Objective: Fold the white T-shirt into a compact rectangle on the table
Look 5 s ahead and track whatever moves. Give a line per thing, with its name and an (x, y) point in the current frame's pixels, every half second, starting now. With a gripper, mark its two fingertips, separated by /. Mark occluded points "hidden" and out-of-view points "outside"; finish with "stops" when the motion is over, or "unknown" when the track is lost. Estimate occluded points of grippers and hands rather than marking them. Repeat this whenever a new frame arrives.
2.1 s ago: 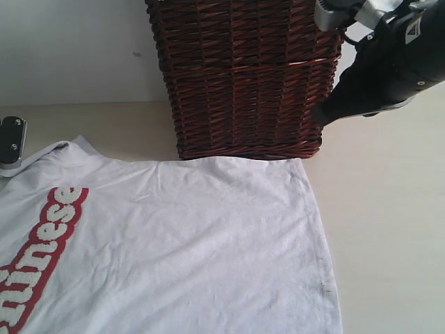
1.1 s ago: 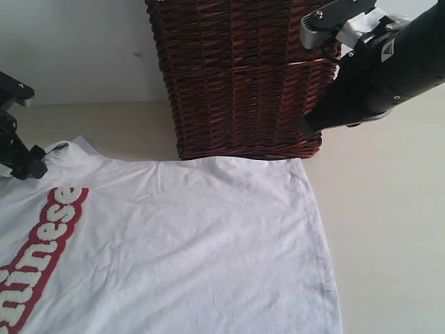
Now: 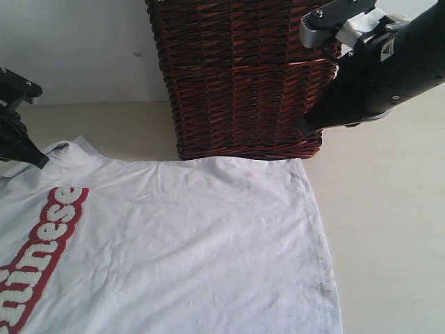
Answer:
robot's left gripper: (40, 153)/(42, 155) (44, 161)/(44, 161) (50, 159)/(52, 160) (61, 117)/(71, 122) (75, 48)/(93, 55) (103, 105)/(104, 105) (90, 136)/(90, 136) (49, 152)/(50, 152) (37, 137)/(38, 137) (8, 86)/(8, 86) outside
robot's right gripper: (320, 118)/(322, 117) (318, 123)/(320, 122) (318, 122)/(320, 121) (317, 122)/(319, 121) (317, 124)/(320, 122) (318, 125)/(320, 124) (318, 126)/(320, 124) (318, 126)/(321, 125) (318, 126)/(321, 125) (319, 127)/(321, 126) (302, 145)/(302, 144)

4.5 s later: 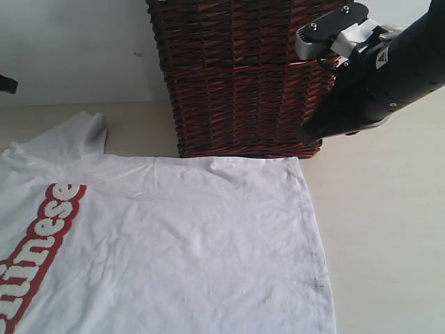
white T-shirt with red lettering: (155, 240) (155, 240) (155, 240) (155, 240) (155, 240) (155, 240) (151, 240) (147, 239) (146, 239) (140, 240) (140, 240)
robot's left gripper: (8, 86)/(8, 86) outside outside outside outside outside outside outside outside outside outside
robot's right gripper: (319, 127)/(321, 126) (302, 145)/(302, 144) (293, 146)/(293, 145) (292, 147)/(293, 147) (292, 147)/(293, 147) (293, 149)/(293, 149) (289, 145)/(289, 145) stops

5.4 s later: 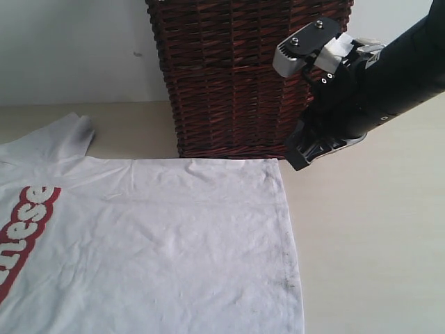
robot's right gripper: (289, 147)/(289, 147) (288, 147)/(288, 147) (290, 171)/(292, 167) (291, 224)/(300, 179) (293, 284)/(287, 239) (293, 293)/(288, 249) (286, 287)/(284, 249) (289, 291)/(288, 246) (285, 289)/(290, 240) (287, 292)/(288, 242) (291, 282)/(291, 228)

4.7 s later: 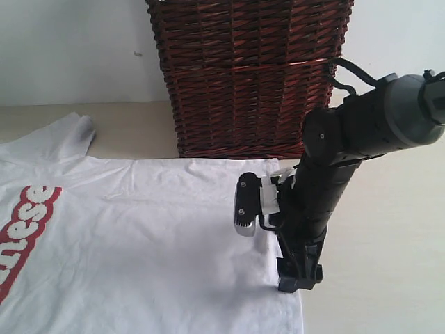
robot's right gripper: (285, 292)/(283, 240) (295, 295)/(296, 240) (283, 303)/(285, 247) (281, 299)/(281, 259) (286, 275)/(286, 271) (286, 272)/(286, 268) (286, 272)/(286, 268) (286, 272)/(286, 268) (285, 270)/(285, 266) (286, 268)/(286, 264) (323, 209)/(324, 205)

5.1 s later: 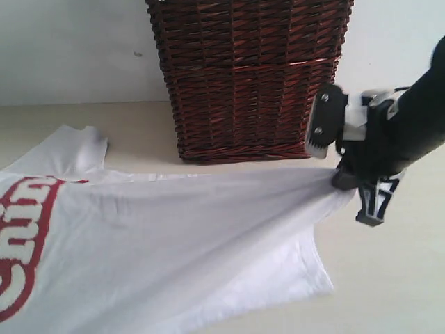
white T-shirt with red lettering: (149, 241) (151, 217) (144, 203) (122, 204) (100, 206) (93, 204) (70, 215) (50, 224) (44, 223) (34, 200) (63, 155)
robot's right gripper: (339, 185)/(339, 182) (367, 134)/(369, 130) (353, 135)/(355, 130) (293, 157)/(294, 153) (231, 154)/(232, 150) (224, 150)/(225, 146) (168, 168)/(169, 164) (67, 156)/(69, 152) (55, 159)/(57, 154) (24, 141)/(26, 137) (95, 119)/(97, 116)

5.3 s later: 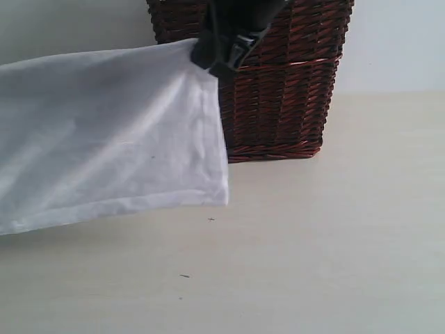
white T-shirt with red lettering: (113, 136) (153, 117) (182, 117) (182, 81) (175, 232) (170, 234) (168, 240) (168, 240) (168, 240) (168, 240) (164, 237)
robot's left gripper: outside outside outside outside outside outside outside (11, 205)/(12, 204) outside/(14, 222) (10, 232)/(34, 214) (6, 159)/(7, 158)
robot's right gripper: (196, 63)/(198, 60) outside outside outside (377, 174)/(380, 173) (324, 160)/(352, 153) (338, 172)/(355, 170) (300, 168)/(315, 168) stops

